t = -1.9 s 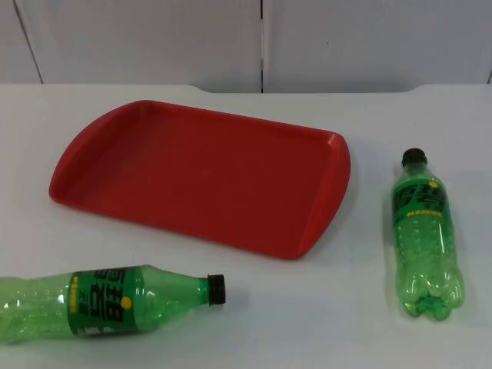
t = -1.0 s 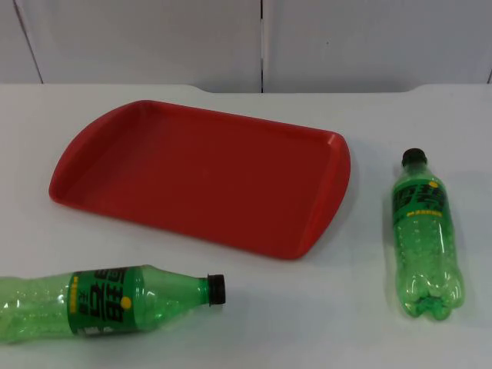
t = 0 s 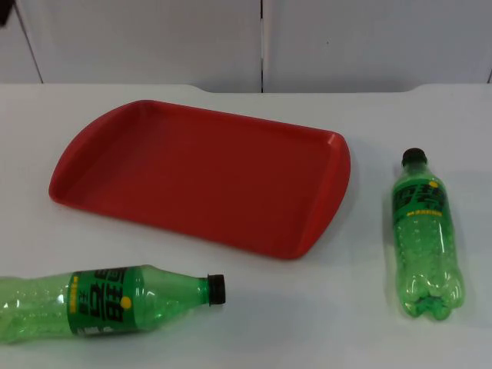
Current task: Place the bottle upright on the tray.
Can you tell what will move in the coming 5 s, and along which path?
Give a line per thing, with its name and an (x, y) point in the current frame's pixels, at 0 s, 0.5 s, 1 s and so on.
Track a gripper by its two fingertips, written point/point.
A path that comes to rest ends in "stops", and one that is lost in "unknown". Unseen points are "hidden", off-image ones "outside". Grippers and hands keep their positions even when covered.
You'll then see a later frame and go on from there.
green plastic soda bottle: (94, 302) (94, 302) (94, 302) (94, 302) (94, 302) (94, 302) (94, 302) (94, 302) (94, 305) (95, 274) (99, 160)
robot's left gripper: outside (39, 83)/(62, 151) (92, 161)/(89, 236) (106, 207)/(92, 281) (114, 230)/(105, 304) (119, 257)/(108, 331) (122, 284)/(114, 356) (124, 285)/(114, 357) (125, 288)/(116, 358) (124, 287)/(120, 325) (130, 140)/(144, 178)

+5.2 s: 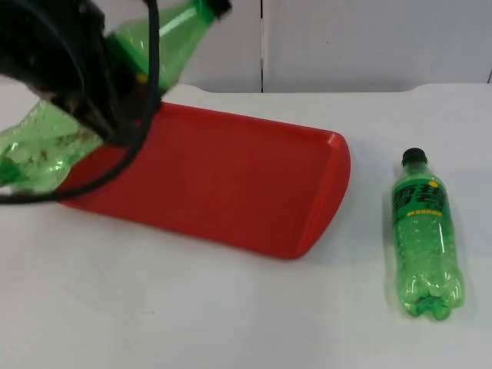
green plastic soda bottle: (101, 97) (98, 62) (45, 12) (25, 8) (38, 6) (74, 6) (102, 11) (119, 24) (136, 40) (151, 68) (158, 78)
robot's left gripper: (124, 76)/(150, 109) (113, 21)/(150, 45) outside outside outside outside outside outside (130, 3)/(159, 12) (150, 53)/(176, 62) (156, 59)/(181, 68)

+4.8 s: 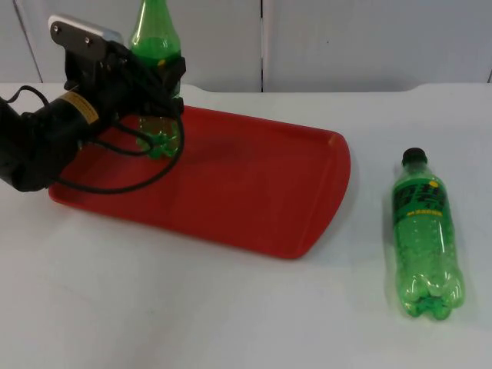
green plastic soda bottle: (157, 78) (161, 80) (161, 82) (152, 85) stops
robot's left gripper: (153, 56)/(179, 65) (155, 58)/(183, 68) (155, 58)/(199, 77) (150, 73)/(196, 93) (132, 103)/(181, 120) (114, 109)/(168, 128) (59, 43)/(125, 66) outside outside outside outside

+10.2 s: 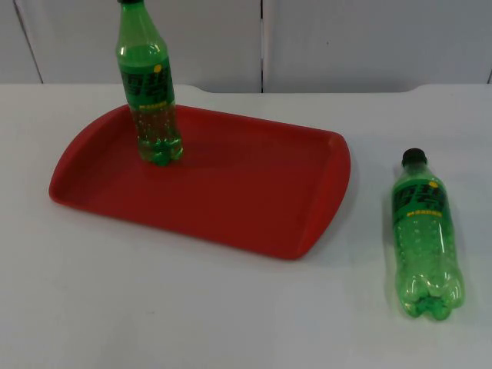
green plastic soda bottle: (424, 234) (424, 234) (424, 234) (424, 234) (424, 234) (424, 234) (424, 234) (425, 233) (425, 231) (418, 159) (416, 56)
robot's right gripper: outside outside outside (459, 157)/outside (405, 156)/(486, 167) (392, 175)/(465, 184) (375, 194)/(442, 204) (385, 206)/(449, 215) (395, 213)/(435, 218) (389, 133)/(429, 138) (404, 16)/(446, 18)

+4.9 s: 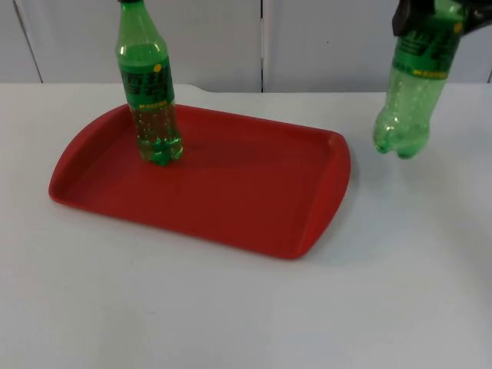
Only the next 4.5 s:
green plastic soda bottle: (422, 65) (391, 17) (312, 6) (292, 44) (275, 86) (270, 92) stops
robot's right gripper: (403, 27)/(446, 30) outside outside (275, 8)/outside (256, 77)/(286, 61) (247, 82)/(278, 69) (244, 88)/(279, 73) (238, 105)/(279, 88) (225, 98)/(275, 80) (263, 141)/(313, 119)

